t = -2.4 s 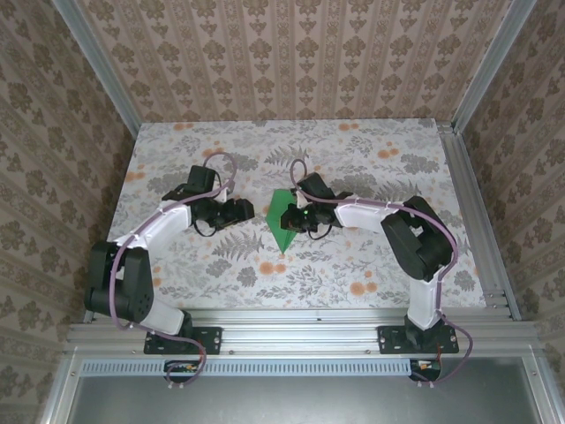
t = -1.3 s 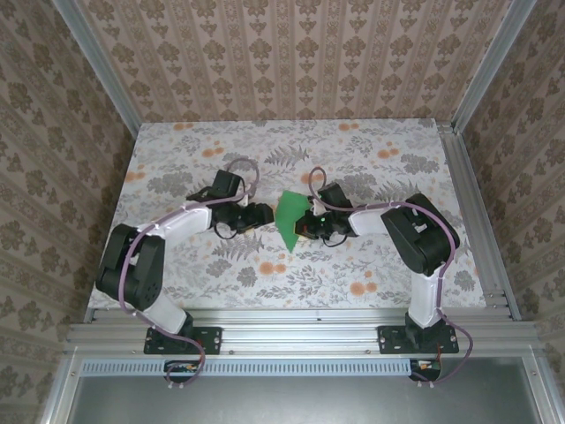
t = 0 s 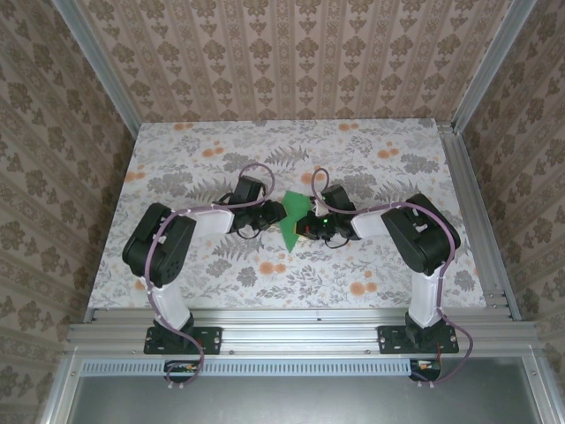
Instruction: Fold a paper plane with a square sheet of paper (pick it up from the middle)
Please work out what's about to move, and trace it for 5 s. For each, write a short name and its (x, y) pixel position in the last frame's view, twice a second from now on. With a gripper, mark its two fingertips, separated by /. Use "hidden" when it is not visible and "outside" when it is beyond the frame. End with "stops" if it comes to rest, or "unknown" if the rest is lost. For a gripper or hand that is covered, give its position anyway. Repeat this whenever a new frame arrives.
green paper sheet: (292, 217) (293, 218) (294, 219) (296, 220) (299, 220) (301, 220) (302, 220) stops
robot's left gripper: (278, 219)/(284, 215) (282, 221)/(283, 220) (281, 224)/(281, 224) (284, 223)/(286, 223) (291, 222)/(293, 222) stops
robot's right gripper: (295, 232)/(295, 232) (296, 232)/(296, 232) (300, 233)/(300, 233) (300, 233)/(300, 233) (300, 233)/(300, 233) (300, 233)/(300, 233) (300, 233)/(300, 234) (300, 234)/(300, 234) (304, 233)/(305, 234) (309, 233)/(310, 233) (310, 232)/(313, 233)

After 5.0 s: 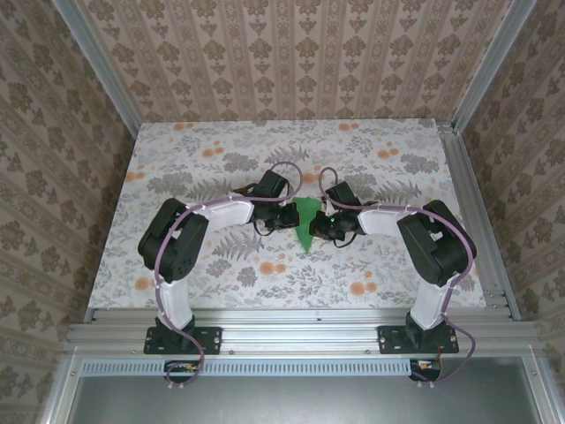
robot's left gripper: (295, 224)/(296, 223) (300, 224)/(301, 223) (307, 226)/(308, 226) (308, 225)/(309, 225) (310, 222)/(312, 222) (311, 223)/(313, 222) (298, 219)/(307, 217) (289, 229)/(299, 227) (296, 225)/(300, 224) (298, 225)/(298, 225) (302, 226)/(303, 226)

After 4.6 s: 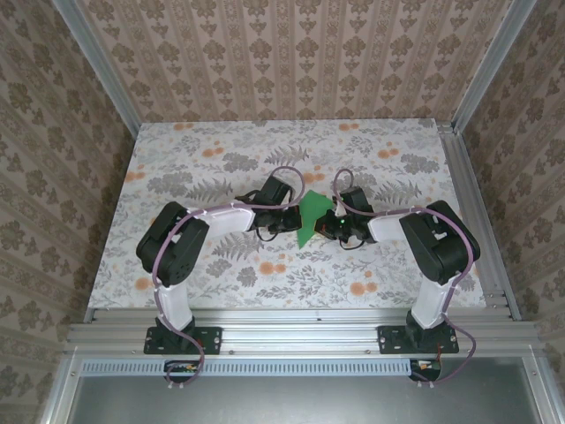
robot's left gripper: (298, 225)/(298, 225) (304, 225)/(304, 225) (300, 228)/(303, 228) (292, 225)/(299, 224) (297, 225)/(299, 225) (302, 224)/(302, 224) (309, 229)/(309, 229) (313, 227)/(313, 227) (313, 227)/(313, 227) (311, 232)/(311, 232) (311, 232)/(311, 232)

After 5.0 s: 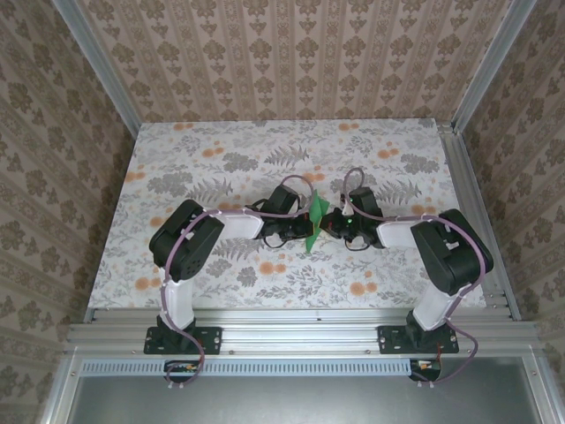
robot's left gripper: (311, 232)/(311, 232) (311, 232)/(311, 232) (311, 232)/(311, 232) (311, 230)/(311, 230) (310, 230)/(310, 230) (313, 230)/(313, 230) (307, 234)/(313, 234) (303, 242)/(313, 243) (307, 243)/(316, 244) (305, 243)/(312, 246) (299, 242)/(306, 245)

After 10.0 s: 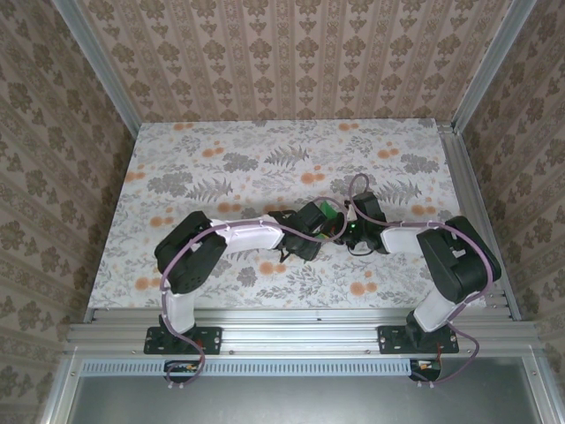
robot's left gripper: (299, 243)/(310, 250) (298, 243)/(309, 249) (298, 242)/(309, 248) (298, 239)/(309, 246) (299, 238)/(309, 246) (298, 241)/(310, 250) (298, 225)/(307, 229) (305, 238)/(310, 240) (308, 243)/(312, 245) stops
robot's right gripper: (320, 232)/(321, 232) (322, 235)/(322, 235) (325, 237)/(325, 238) (328, 237)/(328, 238) (329, 238)/(330, 238) stops

